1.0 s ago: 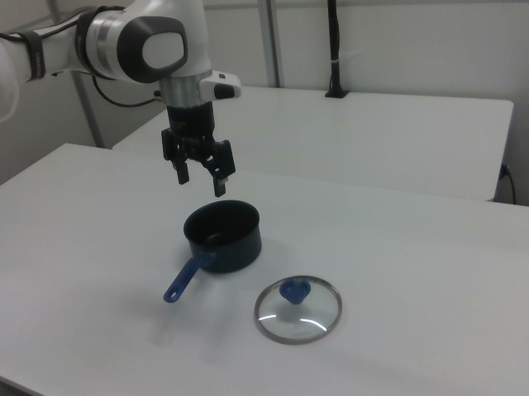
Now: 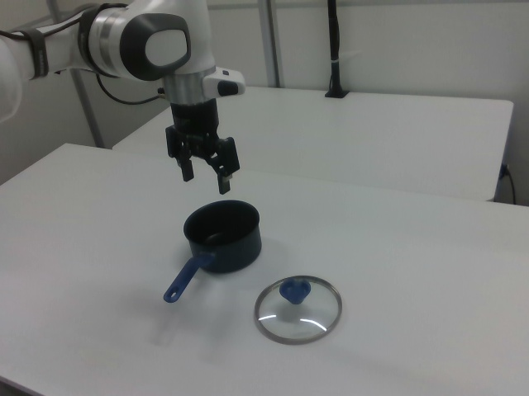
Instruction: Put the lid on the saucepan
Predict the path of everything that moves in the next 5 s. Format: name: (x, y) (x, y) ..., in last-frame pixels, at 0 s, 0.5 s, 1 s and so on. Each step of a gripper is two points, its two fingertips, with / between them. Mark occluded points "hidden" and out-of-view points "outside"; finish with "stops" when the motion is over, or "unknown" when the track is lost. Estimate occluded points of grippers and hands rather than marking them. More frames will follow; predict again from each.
glass lid with blue knob: (298, 309) (298, 309) (298, 309) (298, 309) (297, 309) (296, 309) (294, 310) (287, 299) (274, 274) (261, 249) (246, 233)
gripper: (222, 191)/(189, 180) (235, 200)/(204, 189) (293, 254)/(257, 240) (315, 286)/(278, 275) (318, 293)/(282, 283) (314, 290)/(277, 281) (310, 294)/(278, 286) (304, 298)/(275, 291) (315, 263)/(287, 257) (277, 232)/(253, 226) (250, 219)/(228, 211)

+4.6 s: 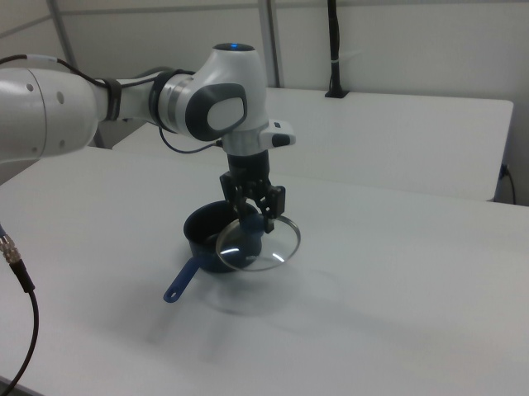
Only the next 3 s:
glass lid with blue knob: (258, 242) (241, 229) (227, 219) (222, 221) stops
gripper: (267, 231)/(244, 222) (244, 214)/(222, 206) (232, 207)/(211, 200) (227, 210)/(206, 204) (226, 209)/(205, 204) (227, 209)/(207, 204) (231, 205)/(202, 197)

